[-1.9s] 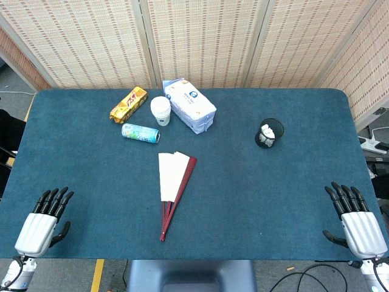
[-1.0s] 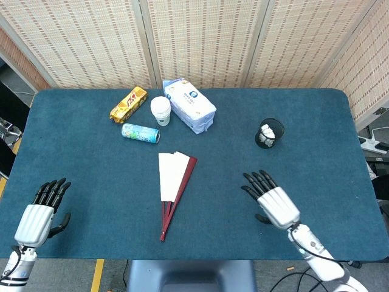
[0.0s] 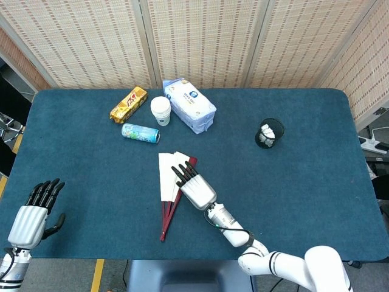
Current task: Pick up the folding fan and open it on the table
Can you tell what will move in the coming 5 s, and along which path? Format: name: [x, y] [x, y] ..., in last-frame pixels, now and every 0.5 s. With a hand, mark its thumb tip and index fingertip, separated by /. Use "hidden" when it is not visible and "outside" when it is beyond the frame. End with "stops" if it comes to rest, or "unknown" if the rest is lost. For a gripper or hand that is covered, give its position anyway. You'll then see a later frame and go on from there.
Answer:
white folding fan with dark red ribs: [174, 184] [174, 184] [172, 183] [172, 183] [172, 183] [170, 181] [164, 177] [155, 173] [138, 175] [124, 177] [114, 180]
left robot hand: [64, 214]/[64, 182] [63, 212]/[63, 181] [61, 212]/[61, 181] [60, 212]/[60, 181] [58, 211]/[58, 181] [58, 211]/[57, 180] [60, 211]/[59, 181] [74, 212]/[75, 185] [97, 200]/[97, 182] [118, 190]/[116, 171] [126, 186]/[124, 163]
right robot hand: [186, 195]/[177, 182] [181, 193]/[173, 181] [177, 193]/[168, 180] [177, 194]/[167, 181] [175, 194]/[166, 182] [171, 189]/[162, 177] [165, 179]/[157, 166] [163, 169]/[158, 154] [148, 168]/[144, 153] [133, 170]/[130, 155] [124, 173]/[121, 158]

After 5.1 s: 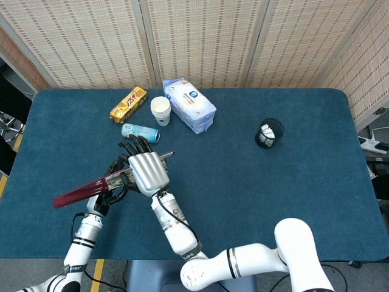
white folding fan with dark red ribs: [112, 181] [110, 179] [112, 172] [129, 164] [130, 170] [129, 169] [130, 162] [139, 159] [162, 172] [176, 179] [179, 184]
left robot hand: [127, 186]/[125, 162] [121, 185]/[123, 160] [109, 178]/[116, 158] [89, 169]/[94, 148] [78, 160]/[80, 140] [73, 154]/[73, 133] [75, 153]/[71, 130] [78, 169]/[65, 137] [80, 181]/[71, 155] [80, 191]/[73, 164] [79, 196]/[71, 167]
right robot hand: [122, 174]/[120, 159] [120, 175]/[118, 160] [126, 170]/[124, 156] [147, 163]/[145, 150] [166, 163]/[164, 150] [170, 164]/[168, 150] [171, 163]/[167, 151] [178, 177]/[170, 166] [202, 198]/[194, 187] [216, 202]/[205, 188] [229, 208]/[218, 194]

